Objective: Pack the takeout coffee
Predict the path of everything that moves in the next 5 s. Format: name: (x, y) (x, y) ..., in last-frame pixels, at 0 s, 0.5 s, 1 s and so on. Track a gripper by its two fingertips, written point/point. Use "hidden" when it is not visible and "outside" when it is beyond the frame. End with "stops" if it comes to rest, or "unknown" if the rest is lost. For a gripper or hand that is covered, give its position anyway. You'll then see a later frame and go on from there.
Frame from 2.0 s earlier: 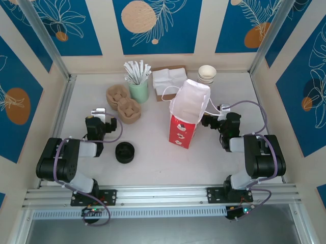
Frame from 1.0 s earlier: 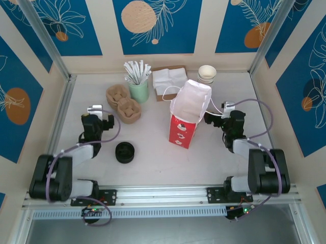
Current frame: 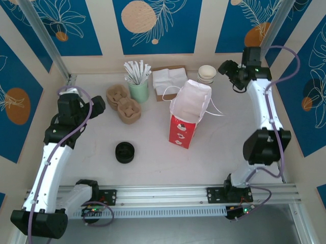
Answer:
green paper cup: (206, 76) (206, 76) (206, 76) (205, 76) (205, 75) (215, 84) (227, 95) (230, 114) (214, 140) (191, 154) (185, 146)
robot's left gripper: (81, 109)/(99, 100) (85, 112)/(103, 104) (86, 113)/(104, 105) (86, 113)/(104, 105) (86, 113)/(104, 106) (87, 115)/(105, 107) (89, 114)/(107, 107) (104, 114)/(121, 111) (110, 116)/(127, 114) (109, 121)/(127, 119) (110, 120)/(128, 118)
robot's right gripper: (223, 70)/(235, 80) (214, 70)/(222, 76) (213, 73)/(218, 75) (214, 72)/(216, 73) (215, 73)/(215, 73) (218, 63)/(218, 63) (242, 61)/(242, 62) (245, 116)/(245, 116) (227, 138)/(227, 138) (202, 154)/(202, 154) (195, 144)/(195, 144)

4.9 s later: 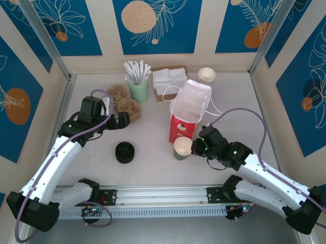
green paper cup: (182, 148) (196, 138) (185, 141) (174, 144) (165, 147) (164, 145) stops
black cup lid: (125, 151) (125, 151) (125, 151) (125, 151) (125, 151) (125, 151) (125, 151) (125, 151) (126, 151) (127, 146) (129, 136)
red and white paper bag: (188, 113) (196, 105) stops
robot's left gripper: (110, 120)/(127, 118) (110, 121)/(128, 119) (112, 126)/(129, 123) (112, 130)/(128, 126) (112, 130)/(127, 126) (111, 139)/(125, 135) (113, 146)/(125, 144) (113, 149)/(122, 149) (116, 150)/(120, 150) (117, 148)/(119, 148) (119, 137)/(122, 137)
robot's right gripper: (194, 146)/(194, 146) (206, 138)/(207, 138) (192, 145)/(193, 145) (180, 147)/(181, 147) (175, 143)/(175, 143) (171, 140)/(173, 141) (171, 135)/(177, 136) (178, 127)/(184, 128) (181, 126)/(187, 128) (180, 126)/(186, 128) (163, 133)/(169, 133)

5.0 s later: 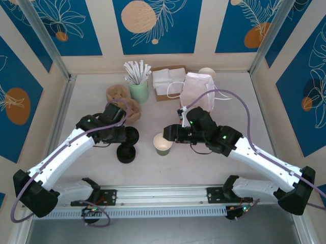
black cup lid: (129, 136) (137, 134) (137, 133) (138, 133) (140, 131) (152, 126) (162, 132) (164, 135) stops
robot's left gripper: (119, 137)/(121, 137) (127, 135)/(130, 135) (128, 135)/(130, 134) (128, 134)/(130, 134) (130, 132)/(135, 132) (128, 122)/(139, 125) (142, 116)/(148, 132) (156, 128)/(155, 144) (159, 130)/(156, 143) (159, 134)/(157, 141) (159, 136)/(157, 141)
robot's right gripper: (163, 133)/(169, 133) (145, 134)/(154, 134) (143, 133)/(152, 133) (143, 132)/(149, 132) (149, 130)/(150, 130) (159, 127)/(160, 127) (170, 133)/(170, 133) (172, 136)/(172, 136) stops

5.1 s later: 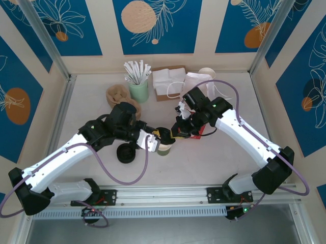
black cup lid: (165, 136) (166, 136) (167, 137) (166, 136) (163, 136) (160, 135) (159, 136) (159, 139) (161, 140) stops
robot's left gripper: (159, 136)/(158, 140) (159, 137)/(159, 139) (160, 138)/(160, 139) (160, 136)/(160, 136) (151, 129)/(151, 129) (152, 131)/(152, 131) (153, 132)/(153, 132) (153, 136)/(153, 136) (153, 138)/(154, 137) stops
robot's right gripper: (172, 137)/(172, 137) (171, 133)/(176, 134) (178, 127)/(185, 129) (182, 130)/(189, 131) (181, 135)/(187, 138) (177, 142)/(182, 145) (174, 141)/(180, 144) (173, 141)/(179, 144) (172, 141)/(178, 144) stops

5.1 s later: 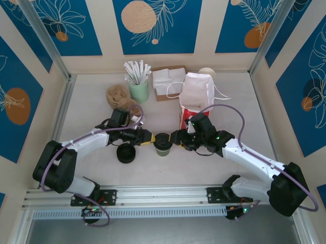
robot's left gripper: (152, 141)/(155, 140) (151, 142)/(155, 140) (149, 140)/(156, 138) (151, 140)/(160, 138) (151, 142)/(160, 140) (152, 143)/(159, 141) (153, 144)/(160, 142) (153, 144)/(161, 142) (155, 144)/(162, 142) (155, 144)/(162, 142) (155, 139)/(163, 137)

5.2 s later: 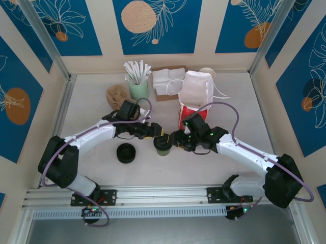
brown pulp cup carrier: (123, 103) (123, 103) (123, 103) (123, 103) (124, 102) (125, 102) (125, 100) (122, 93) (120, 86) (125, 85) (128, 84)
robot's left gripper: (155, 136)/(163, 135) (147, 127)/(157, 126) (119, 110)/(132, 107) (117, 110)/(128, 105) (116, 111)/(127, 106) (118, 111)/(127, 108) (122, 109)/(127, 106) (124, 106)/(125, 106) (116, 96)/(117, 96) (112, 91)/(113, 90) (123, 100)/(124, 100)
robot's right gripper: (170, 141)/(177, 145) (168, 142)/(175, 145) (165, 143)/(172, 146) (163, 143)/(170, 146) (166, 143)/(174, 146) (171, 142)/(179, 145) (173, 140)/(181, 143) (176, 138)/(184, 141) (181, 130)/(188, 133) (181, 118)/(188, 118) (170, 114)/(174, 110)

